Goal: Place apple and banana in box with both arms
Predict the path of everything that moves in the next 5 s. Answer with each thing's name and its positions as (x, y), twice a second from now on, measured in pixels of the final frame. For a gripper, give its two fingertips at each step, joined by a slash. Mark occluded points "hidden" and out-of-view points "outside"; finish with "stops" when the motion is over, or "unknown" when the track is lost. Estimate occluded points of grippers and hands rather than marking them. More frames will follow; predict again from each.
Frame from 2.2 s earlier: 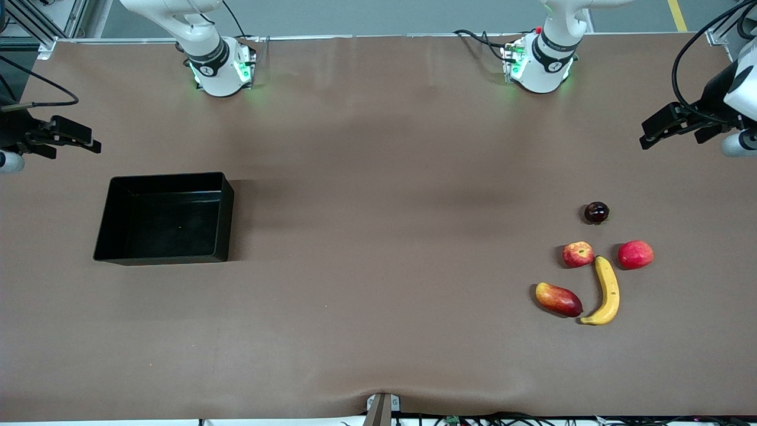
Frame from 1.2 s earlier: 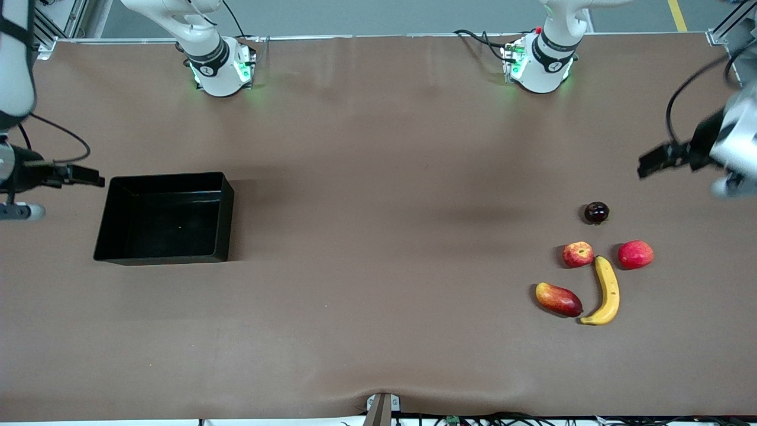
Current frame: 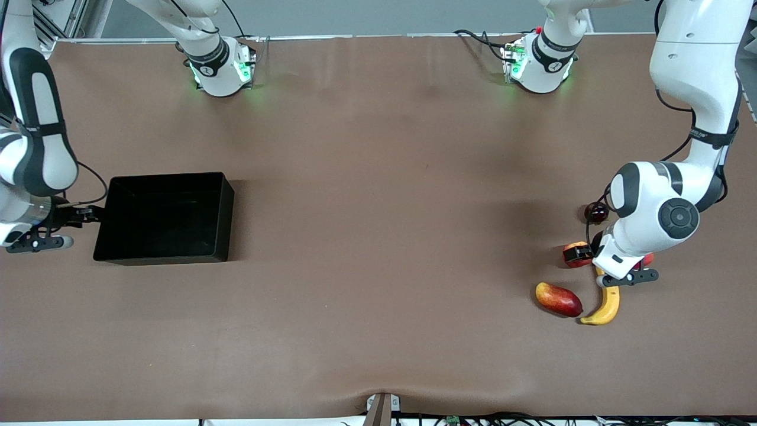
black box: (164, 219) (164, 219) (168, 210) (174, 201) (239, 202) (318, 199) (392, 199) (429, 211) stops
red-yellow apple: (577, 254) (577, 254) (588, 256) (605, 230) (592, 203) (549, 191) (506, 183) hidden hidden hidden hidden
robot's left gripper: (569, 259)/(601, 254) (568, 258)/(590, 255) (578, 260)/(602, 257) (594, 232)/(622, 230) (584, 200)/(615, 199) (532, 192)/(561, 186) (482, 185)/(509, 177) (439, 200)/(462, 191) (442, 201)/(464, 193) (446, 201)/(466, 194) (463, 221)/(495, 208)
robot's right gripper: (78, 224)/(108, 220) (100, 222)/(110, 220) (108, 218)/(110, 218) (110, 206)/(112, 206) (172, 198)/(174, 199) (258, 194)/(260, 194) (333, 191)/(335, 191) (372, 198)/(374, 198) (348, 199)/(371, 205) (283, 183)/(319, 191) (171, 166)/(212, 175)

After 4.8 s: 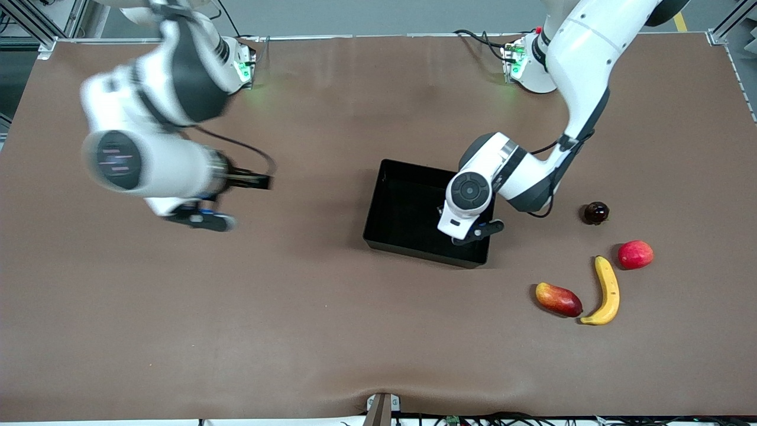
yellow banana: (606, 292) (606, 292) (606, 292) (606, 292) (597, 283) (583, 268) (560, 251) (448, 212) (420, 206) (409, 207) (405, 207)
robot's left gripper: (448, 212)/(477, 201) (516, 238)/(553, 225) (593, 269)/(631, 265) (600, 290)/(628, 293) (600, 291)/(620, 293) (618, 288)/(633, 289) (557, 251)/(572, 251) (435, 205)/(448, 203) (415, 197)/(427, 195) (407, 200)/(418, 197) (394, 203)/(420, 196)
robot's right gripper: (225, 173)/(264, 181) (119, 156)/(166, 163) (79, 144)/(123, 148) (54, 135)/(99, 134) (46, 144)/(93, 143) (40, 143)/(87, 142) (44, 141)/(92, 139) (44, 140)/(93, 137) (48, 142)/(98, 136) stops

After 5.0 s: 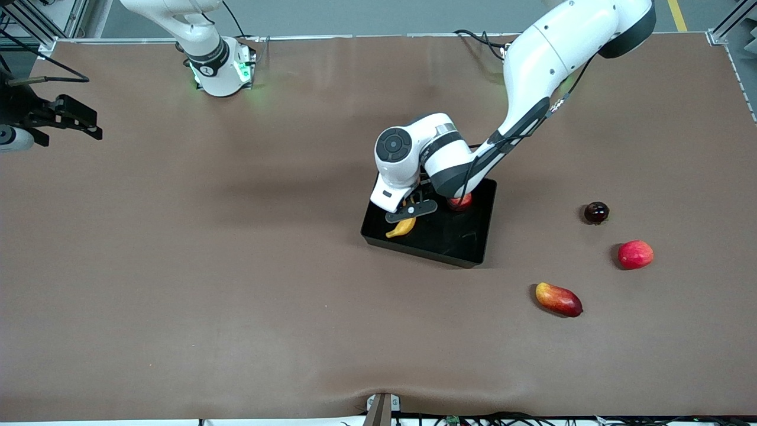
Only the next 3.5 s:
robot's left gripper: (394, 203)/(419, 196) (465, 229)/(501, 215) (572, 221)/(618, 207) (623, 187)/(675, 178) (640, 159)/(689, 153) (629, 148)/(679, 144) (623, 145)/(673, 141) (626, 142)/(676, 138)

